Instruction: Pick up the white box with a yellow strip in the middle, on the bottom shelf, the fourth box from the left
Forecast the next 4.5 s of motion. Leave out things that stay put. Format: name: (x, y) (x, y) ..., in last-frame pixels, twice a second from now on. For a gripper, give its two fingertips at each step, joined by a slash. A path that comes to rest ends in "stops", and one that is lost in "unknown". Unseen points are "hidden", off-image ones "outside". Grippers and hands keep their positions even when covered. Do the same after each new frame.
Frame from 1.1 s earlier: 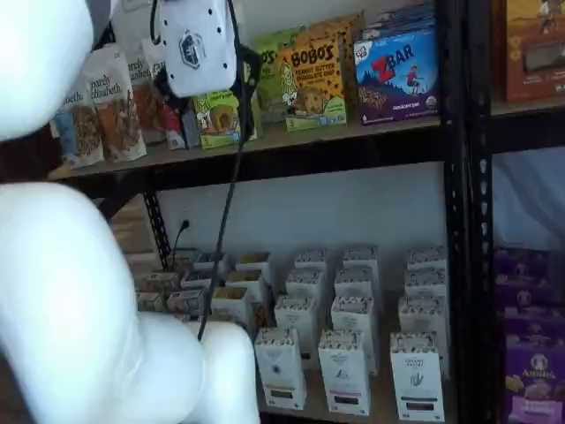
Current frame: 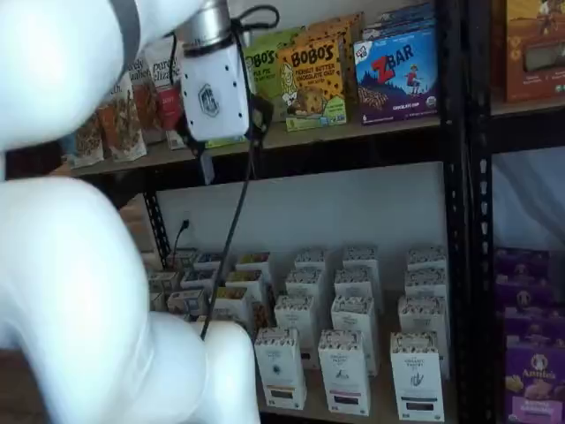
gripper: (211, 176)/(259, 171) (222, 212)/(265, 209) (229, 240)/(270, 237) (235, 260)/(274, 259) (238, 272)/(276, 272) (243, 289)/(279, 288) (244, 300)/(278, 299) (242, 304)/(274, 304) (242, 311)/(274, 312) (244, 319)/(275, 319)

